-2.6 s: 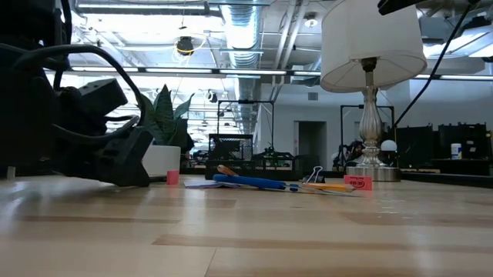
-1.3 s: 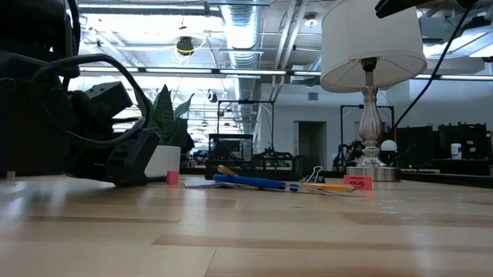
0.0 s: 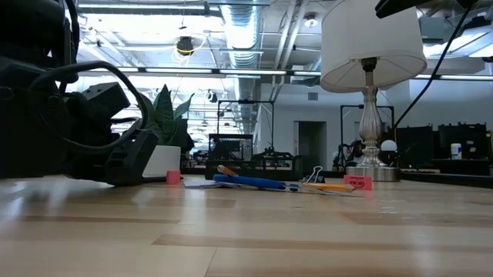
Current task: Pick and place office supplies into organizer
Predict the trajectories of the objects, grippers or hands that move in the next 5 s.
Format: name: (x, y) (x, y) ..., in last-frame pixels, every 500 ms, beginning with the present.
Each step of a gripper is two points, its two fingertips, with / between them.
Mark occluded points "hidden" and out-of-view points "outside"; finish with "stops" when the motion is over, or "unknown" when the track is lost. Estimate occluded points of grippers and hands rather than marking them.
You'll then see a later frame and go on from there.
black pen: (153, 179) (145, 166) (146, 139) (160, 107) (175, 75) (198, 66) (218, 84) (220, 100) (222, 109) (225, 118) (227, 122)
robot's left gripper: (133, 182)/(136, 182) (131, 162)/(134, 163) (137, 135)/(139, 136) (154, 102)/(155, 103) (168, 67)/(169, 68) (180, 58)/(181, 60) (207, 78)/(207, 79) (206, 92)/(206, 93) (204, 99)/(204, 99) (207, 105)/(206, 105) (216, 114)/(215, 115)
robot's right gripper: (378, 16)/(377, 12) (378, 16)/(377, 12) (378, 16)/(377, 12) (378, 16)/(377, 12) (379, 17)/(377, 12) (378, 16)/(377, 12) (380, 19)/(379, 15) (383, 22)/(381, 17) (388, 27)/(386, 23) (391, 30)/(389, 26) (395, 33)/(392, 30)

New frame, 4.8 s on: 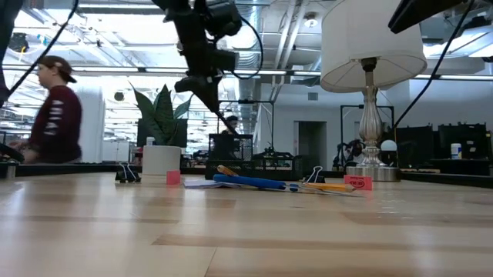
black pen: (226, 123) (227, 123) (222, 129) (224, 149) stops
robot's left gripper: (212, 111)/(212, 112) (216, 115)/(215, 116) (218, 115)/(215, 116) (221, 107)/(217, 111) (232, 35)/(236, 33) outside outside outside outside outside outside
robot's right gripper: (394, 32)/(391, 29) (394, 33)/(392, 30) (393, 32)/(392, 30) (389, 29)/(388, 28) (391, 23)/(393, 25) (393, 57)/(399, 60) (386, 53)/(406, 72) (394, 1)/(426, 37) outside/(401, 26) (409, 93)/(430, 131) (395, 147)/(423, 184)

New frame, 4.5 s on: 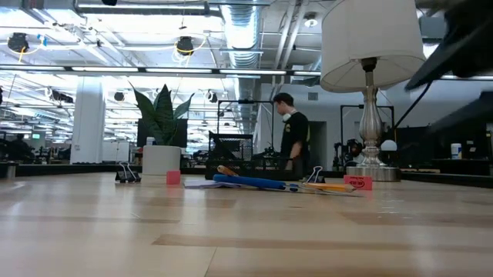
yellow pencil: (330, 187) (330, 187) (330, 187) (324, 186) (318, 186) stops
robot's right gripper: (409, 93)/(430, 131) (395, 147)/(423, 184) (366, 163)/(394, 197) (352, 162)/(379, 195) (324, 165)/(350, 202) (318, 161)/(344, 200) (319, 164)/(346, 203) (326, 160)/(354, 199) (351, 137)/(378, 168) (319, 91)/(330, 117) (320, 6)/(315, 18)

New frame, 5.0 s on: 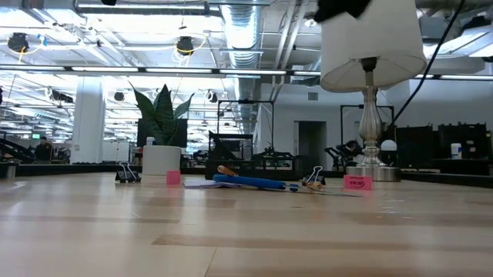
robot's right gripper: (320, 6)/(315, 18) (304, 30)/(296, 30) (325, 61)/(314, 60) (348, 107)/(333, 104) (355, 128)/(338, 128) (349, 126)/(325, 124) (342, 133)/(314, 129) (335, 142)/(307, 137) (330, 161)/(302, 156) stops

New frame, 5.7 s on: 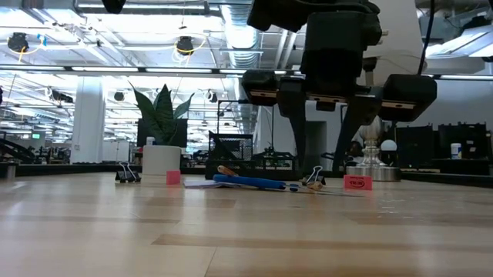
robot's right gripper: (333, 171)/(304, 167) (331, 177)/(302, 173) (329, 180)/(301, 175) (330, 183)/(302, 179) (329, 190)/(301, 186) (331, 189)/(302, 185) (334, 188)/(305, 185) (334, 203)/(305, 200) (333, 205)/(305, 202) (331, 206)/(310, 203) (329, 206)/(311, 204)

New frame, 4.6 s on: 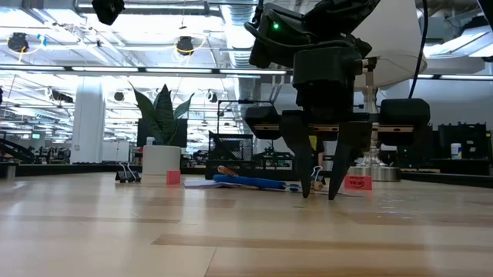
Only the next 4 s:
yellow pencil: (316, 185) (318, 186) (318, 186) (318, 186) (317, 186) (315, 186) (313, 186) (302, 172) (280, 145)
robot's right gripper: (331, 206)/(310, 204) (327, 206)/(311, 204) (325, 205)/(312, 204) (324, 205)/(311, 204) (320, 201)/(309, 200) (316, 199)/(308, 198) (314, 199)/(307, 198) (302, 184)/(295, 183) (274, 152)/(270, 152)

